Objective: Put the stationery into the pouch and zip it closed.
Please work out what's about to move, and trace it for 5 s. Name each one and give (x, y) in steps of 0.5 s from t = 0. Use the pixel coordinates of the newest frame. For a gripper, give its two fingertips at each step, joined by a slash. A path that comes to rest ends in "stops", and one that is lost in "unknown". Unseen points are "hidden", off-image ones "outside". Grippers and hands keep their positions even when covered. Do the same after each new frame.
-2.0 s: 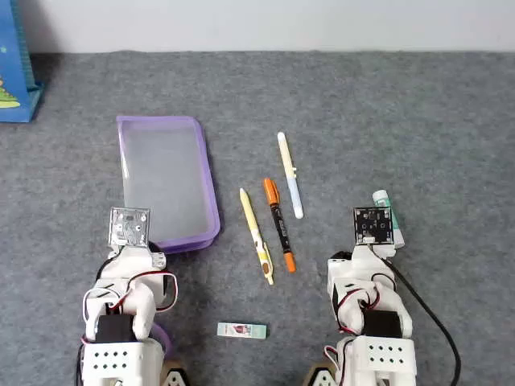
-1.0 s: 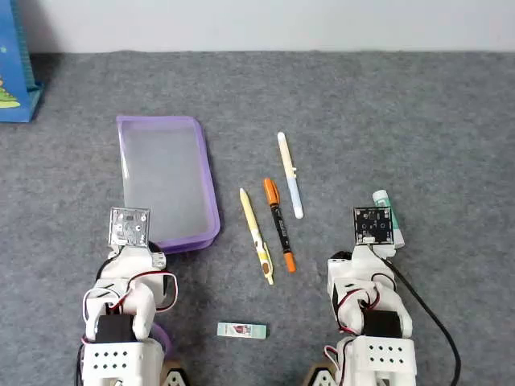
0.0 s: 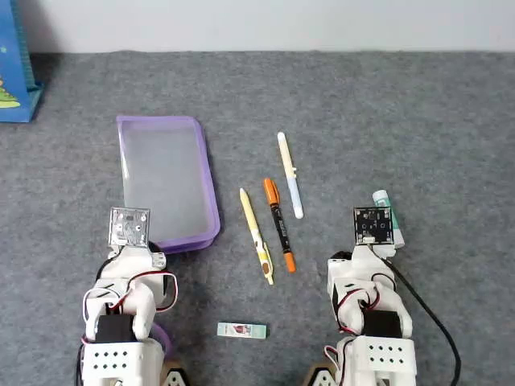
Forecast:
purple mesh zipper pouch: (167, 185) (167, 185) (167, 185) (167, 185) (167, 185) (167, 185) (176, 184) (198, 171) (208, 171) stops
left gripper: (142, 259)/(150, 259) (139, 259)/(147, 259) (113, 262)/(122, 261) (79, 269)/(90, 269) (104, 268)/(124, 273) (116, 260)/(149, 274) (139, 246)/(152, 253) (188, 224)/(196, 228) (187, 217)/(231, 229) (98, 222)/(146, 224) (75, 235)/(121, 233)
right gripper: (344, 257)/(352, 257) (330, 259)/(338, 258) (331, 265)/(339, 264) (344, 269)/(352, 268) (348, 271)/(356, 268) (348, 272)/(356, 269) (348, 272)/(356, 269) (351, 272)/(359, 269) (357, 269)/(365, 267) (314, 272)/(322, 267) (268, 281)/(281, 271)

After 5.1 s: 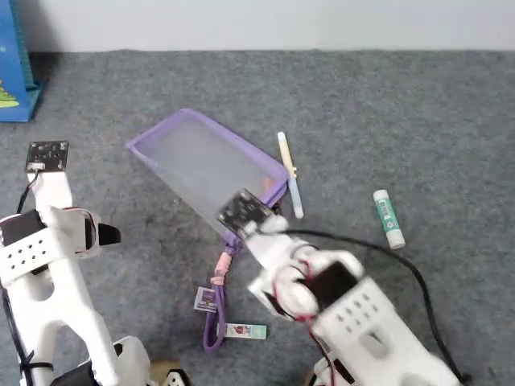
left gripper: (75, 237)/(121, 236) (77, 241)/(123, 240) (70, 247)/(115, 243) (70, 249)/(115, 245) (71, 249)/(105, 246) (75, 240)/(121, 237) (107, 229)/(159, 230) (139, 218)/(197, 223) (154, 214)/(212, 222) (157, 214)/(214, 224) (150, 207)/(206, 213)
right gripper: (260, 283)/(274, 272) (223, 271)/(249, 262) (216, 267)/(239, 261) (220, 264)/(229, 262) (218, 252)/(229, 249) (208, 226)/(223, 216) (207, 222)/(224, 210) (206, 218)/(224, 204) stops

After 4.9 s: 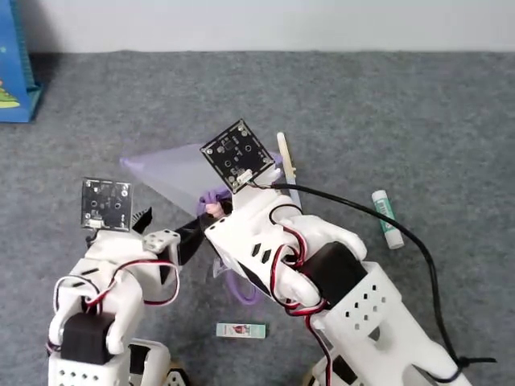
purple mesh zipper pouch: (204, 175) (199, 172) (198, 171) (209, 179) (223, 189) (203, 195) (183, 210) (179, 212) stops
cream and pale blue pen: (290, 175) (290, 175) (290, 175) (290, 175) (290, 175) (290, 175) (290, 175) (290, 175) (290, 175) (290, 176) (287, 185)
left gripper: (151, 207)/(208, 214) (147, 207)/(194, 210) (152, 204)/(159, 205) (141, 203)/(147, 203) (142, 206)/(188, 216) (143, 213)/(158, 219) (125, 216)/(134, 222) (121, 218)/(129, 224) stops
right gripper: (206, 217)/(225, 203) (205, 233)/(224, 219) (212, 228)/(229, 215) (258, 214)/(276, 201) (252, 228)/(271, 214) (261, 220)/(278, 208) (277, 215)/(296, 204) (307, 204)/(335, 194) (283, 175)/(309, 168) (280, 170)/(298, 165) (277, 172)/(287, 169)

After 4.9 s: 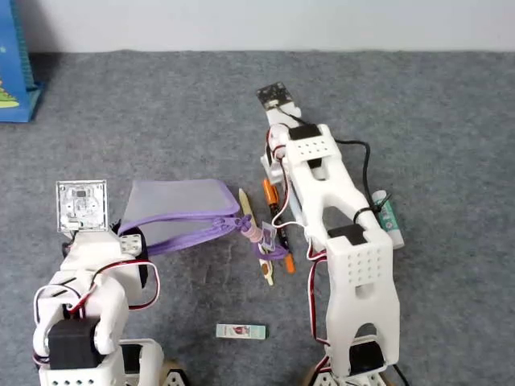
purple mesh zipper pouch: (179, 212) (179, 212) (190, 214) (199, 209) (202, 200) (202, 200) (202, 199) (204, 206) (204, 204) (204, 203) (199, 204)
cream and pale blue pen: (289, 180) (279, 206) (294, 233) (298, 241) (279, 212) (247, 172) (216, 138) (202, 167) (220, 184) (209, 203) (198, 205)
left gripper: (121, 220)/(129, 226) (121, 220)/(129, 226) (132, 221)/(140, 226) (141, 219)/(149, 223) (145, 214)/(153, 218) (144, 214)/(152, 217) (144, 213)/(152, 216) (148, 215)/(156, 218) (146, 214)/(154, 217) (145, 213)/(153, 216) (140, 213)/(148, 216)
right gripper: (281, 170)/(291, 166) (262, 182)/(271, 177) (272, 207)/(284, 201) (277, 216)/(294, 211) (263, 195)/(285, 191) (234, 162)/(256, 155) (207, 131)/(228, 125) (189, 163)/(204, 153) (209, 182)/(230, 171) (201, 203)/(220, 188) (211, 199)/(234, 175)

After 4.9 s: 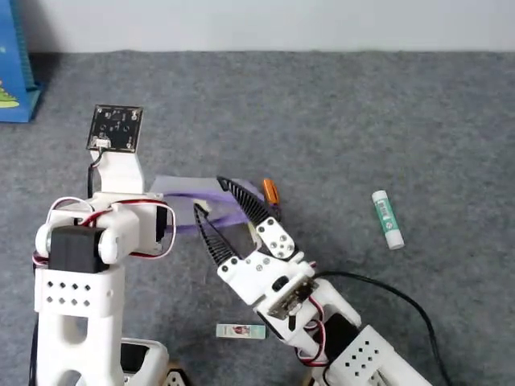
purple mesh zipper pouch: (204, 203) (180, 204) (176, 205) (173, 205) stops
cream and pale blue pen: (200, 205) (188, 204) (184, 204) (181, 204) stops
orange and black marker: (279, 225) (279, 225) (279, 225) (279, 225) (280, 228) (274, 239) (234, 231) (206, 200) (179, 169) (175, 191) (163, 205)
left gripper: (145, 213)/(153, 216) (120, 215)/(128, 216) (116, 216)/(124, 217) (113, 216)/(121, 217) stops
right gripper: (195, 204)/(217, 177) (274, 179)/(301, 166) (269, 191)/(294, 181) (265, 202)/(287, 195) (267, 203)/(278, 200) (254, 207)/(266, 200) (205, 195)/(223, 182) (186, 171)/(206, 157) (167, 148)/(190, 132) (162, 183)/(178, 166) (200, 192)/(219, 176)

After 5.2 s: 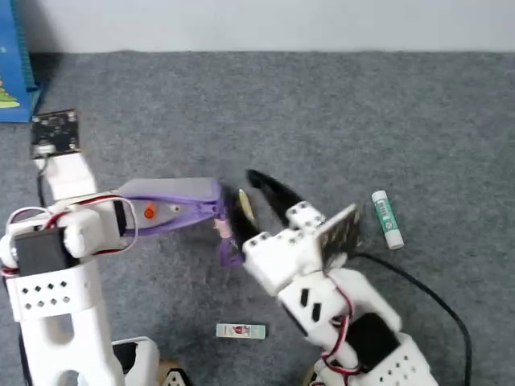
purple mesh zipper pouch: (167, 205) (157, 204) stops
yellow patterned pen: (257, 236) (257, 236) (257, 236) (259, 236) (242, 233) (221, 229) (185, 211) (157, 177) (152, 185) (153, 202) (153, 205)
left gripper: (106, 216)/(114, 217) (97, 218)/(106, 218) stops
right gripper: (226, 187)/(248, 172) (241, 215)/(267, 202) (241, 222)/(265, 211) (246, 216)/(257, 211) (228, 214)/(239, 209) (205, 215)/(217, 206) (172, 199)/(187, 185) (145, 163)/(161, 150) (141, 178)/(155, 166) (167, 210)/(181, 199) (205, 228)/(222, 218)

